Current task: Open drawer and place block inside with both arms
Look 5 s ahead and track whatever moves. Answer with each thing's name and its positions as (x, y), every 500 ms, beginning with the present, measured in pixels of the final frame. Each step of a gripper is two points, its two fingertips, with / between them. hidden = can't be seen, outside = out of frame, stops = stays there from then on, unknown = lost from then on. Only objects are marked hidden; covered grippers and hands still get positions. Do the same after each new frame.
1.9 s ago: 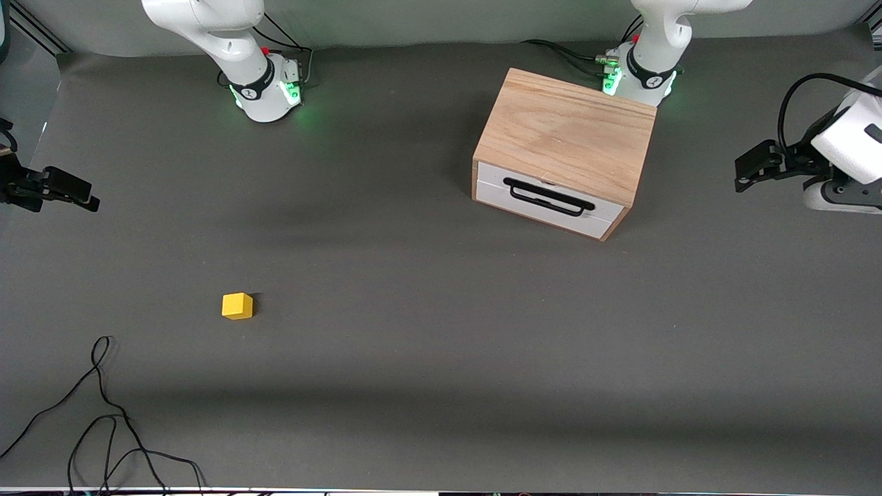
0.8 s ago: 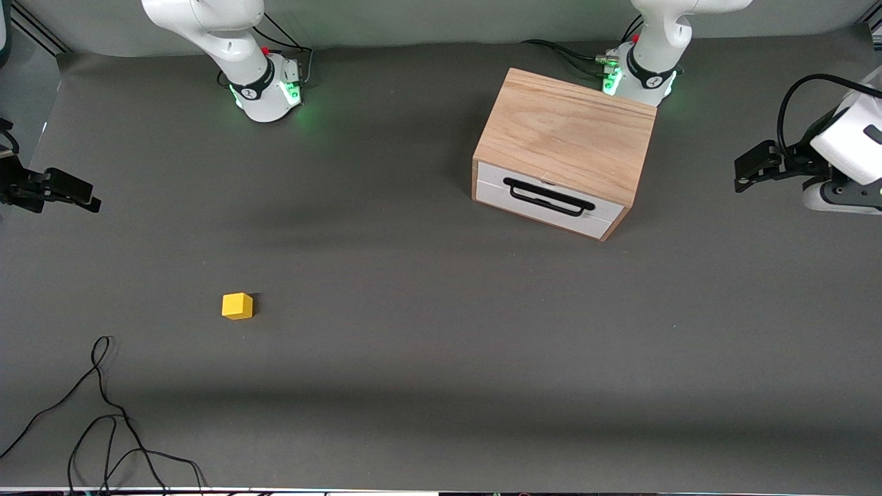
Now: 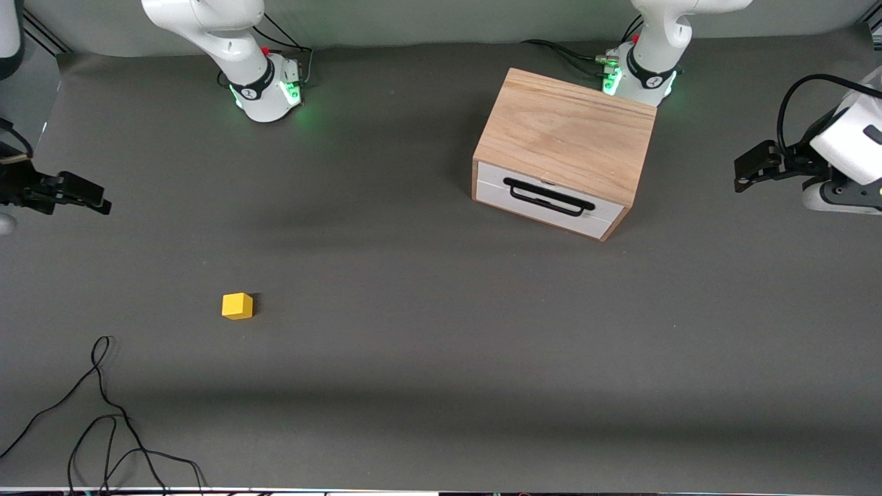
robot's left gripper: (739, 187)/(803, 191) (741, 192)/(806, 195) (685, 214)/(743, 211) (629, 237)/(673, 215) (564, 235)/(599, 204) (538, 232)/(566, 200) (539, 235)/(563, 203) (539, 236)/(561, 204) (538, 238)/(560, 207) (534, 246)/(555, 214) (529, 258)/(551, 226)
robot's right gripper: (54, 209)/(106, 210) (69, 238)/(123, 236) (108, 279)/(160, 275) (159, 300)/(204, 296) (190, 303)/(229, 301) (209, 300)/(245, 299) (212, 308)/(247, 307) (217, 315)/(252, 315) (219, 314)/(254, 314) (228, 314)/(249, 314) (227, 315)/(248, 315)

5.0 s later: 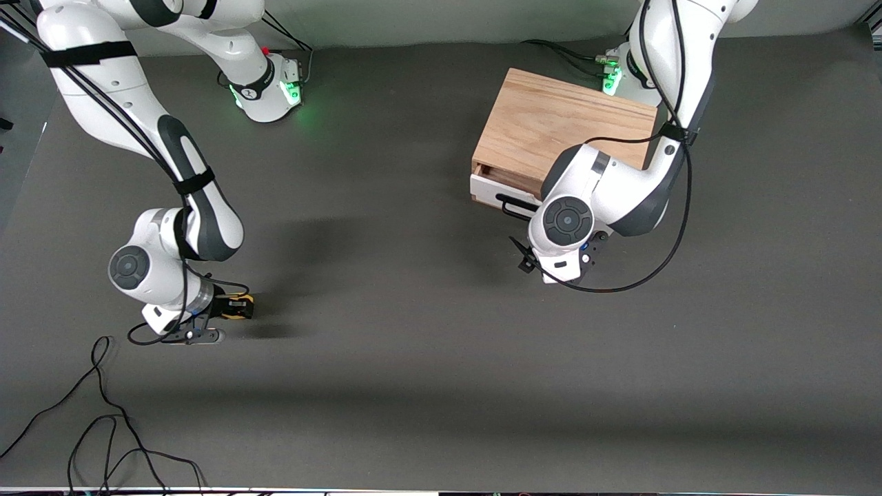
yellow block: (237, 306) (192, 298) (149, 267) (141, 253) (133, 240) (130, 233) stops
white-fronted drawer with black handle: (555, 179) (553, 183) (551, 187) (551, 187) (551, 187) (551, 188) (550, 189) (549, 193) stops
robot's left gripper: (529, 259)/(550, 227) (527, 264)/(548, 232) (522, 272)/(543, 240) (522, 272)/(543, 240) (522, 272)/(543, 240) (523, 271)/(544, 239) (522, 273)/(544, 241) (519, 277)/(542, 244) stops
robot's right gripper: (227, 315)/(247, 315) (182, 310)/(205, 309) (123, 266)/(151, 265) (116, 250)/(144, 248) stops

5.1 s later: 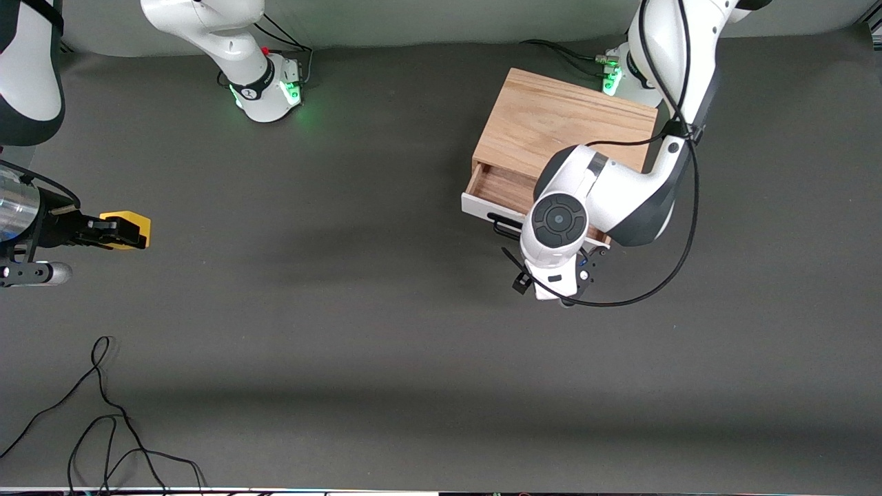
yellow block: (125, 230) (125, 230) (124, 229) (124, 229) (124, 228) (124, 227) (124, 227) (124, 226) (124, 226) (181, 217) (243, 207)
white-fronted drawer with black handle: (547, 197) (547, 197) (547, 197) (547, 197) (546, 199) (544, 205) (542, 210) stops
robot's left gripper: (526, 281)/(550, 247) (528, 279)/(552, 245) (530, 276)/(553, 243) (527, 278)/(549, 245) (524, 283)/(546, 250) (521, 289)/(543, 256) (518, 294)/(541, 261) (512, 307)/(535, 273) (521, 299)/(548, 263) (620, 250)/(670, 223) (719, 221)/(781, 210)
robot's right gripper: (114, 244)/(142, 243) (114, 244)/(142, 243) (114, 242)/(142, 242) (114, 242)/(142, 241) (114, 242)/(142, 241) (114, 241)/(142, 240) (114, 241)/(142, 240) (114, 240)/(142, 239) (113, 240)/(141, 239) (133, 235)/(162, 235) (206, 221)/(235, 223)

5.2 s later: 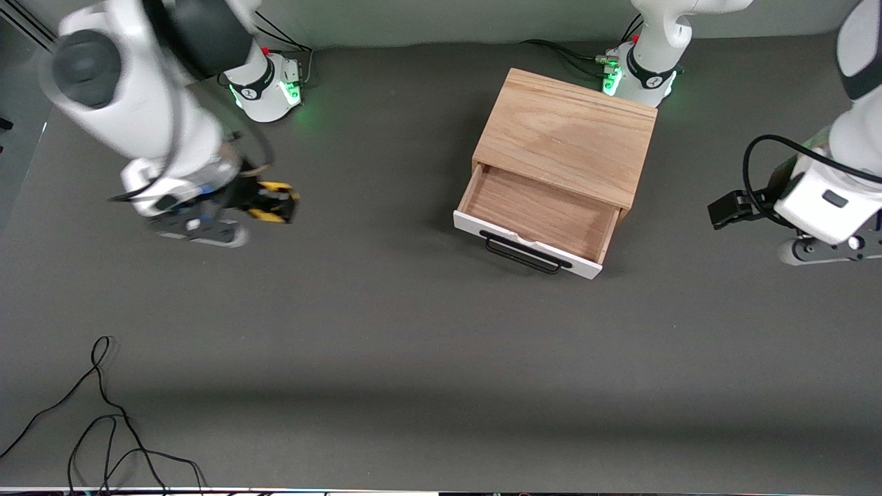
yellow block: (273, 203) (377, 211) (427, 210) (462, 208) (497, 205) (495, 208) stops
robot's left gripper: (718, 224)/(779, 216) (719, 201)/(776, 199) (741, 186)/(802, 183) (738, 194)/(798, 191) (737, 194)/(798, 191) (738, 194)/(798, 191) (739, 194)/(800, 191) (739, 194)/(799, 191) (741, 195)/(791, 193) (751, 197)/(763, 196) (755, 204)/(759, 204)
robot's right gripper: (258, 214)/(286, 218) (363, 216)/(389, 225) (448, 220)/(472, 231) (477, 213)/(500, 223) (483, 208)/(505, 217) (479, 213)/(500, 222) (475, 209)/(507, 223) (464, 186)/(503, 204) (349, 184)/(395, 205) (179, 203)/(226, 213) (74, 211)/(123, 214)

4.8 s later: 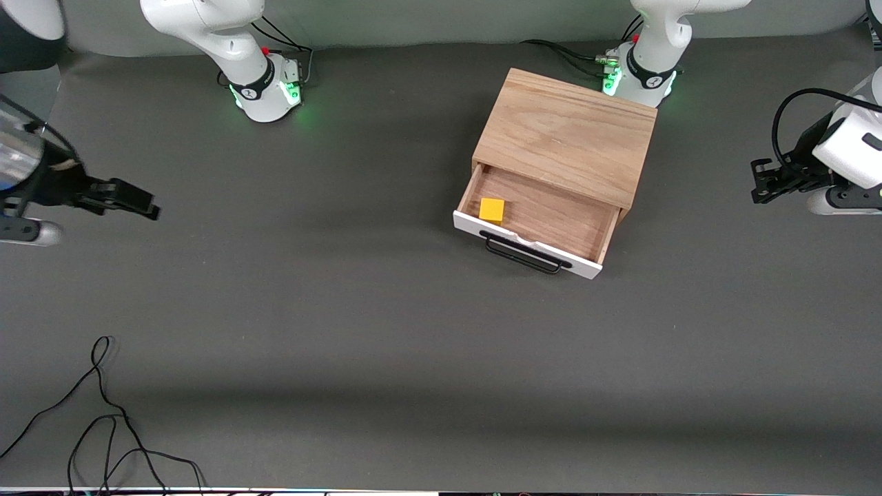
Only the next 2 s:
robot's left gripper: (755, 198)/(761, 198) (732, 223)/(736, 223) (718, 213)/(752, 215) (746, 177)/(804, 179) (739, 170)/(797, 172)
robot's right gripper: (109, 210)/(158, 215) (38, 211)/(88, 212) (40, 213)/(91, 215) stops

